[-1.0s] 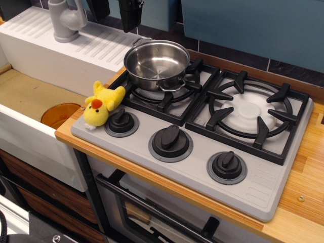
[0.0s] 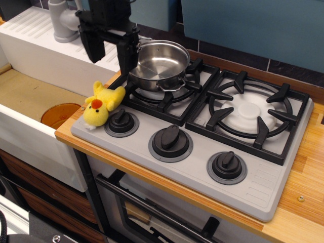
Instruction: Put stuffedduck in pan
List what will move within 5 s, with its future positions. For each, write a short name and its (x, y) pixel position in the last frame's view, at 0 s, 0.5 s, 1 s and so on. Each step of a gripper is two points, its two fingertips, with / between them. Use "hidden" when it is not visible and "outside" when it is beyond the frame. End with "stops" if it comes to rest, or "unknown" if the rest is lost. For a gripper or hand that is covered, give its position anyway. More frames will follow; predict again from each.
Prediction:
yellow stuffed duck: (103, 105) (102, 105) (99, 104) (91, 101) (91, 99) (95, 85) (105, 31) (131, 9) (145, 8) (163, 63) (163, 63)
black robot gripper: (96, 61)/(127, 72) (91, 86)/(122, 100) (87, 99)/(114, 113) (77, 102)/(106, 118) (81, 103)/(99, 113) (86, 90)/(104, 102) (96, 42)/(115, 51) (123, 22)/(141, 30) (135, 21)/(156, 28) (134, 17)/(167, 30) (145, 20)/(176, 32)

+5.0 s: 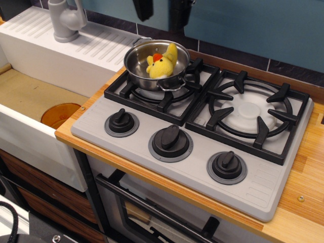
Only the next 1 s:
black robot gripper: (145, 20)/(176, 32) (140, 20)/(172, 31) (136, 21)/(168, 29)

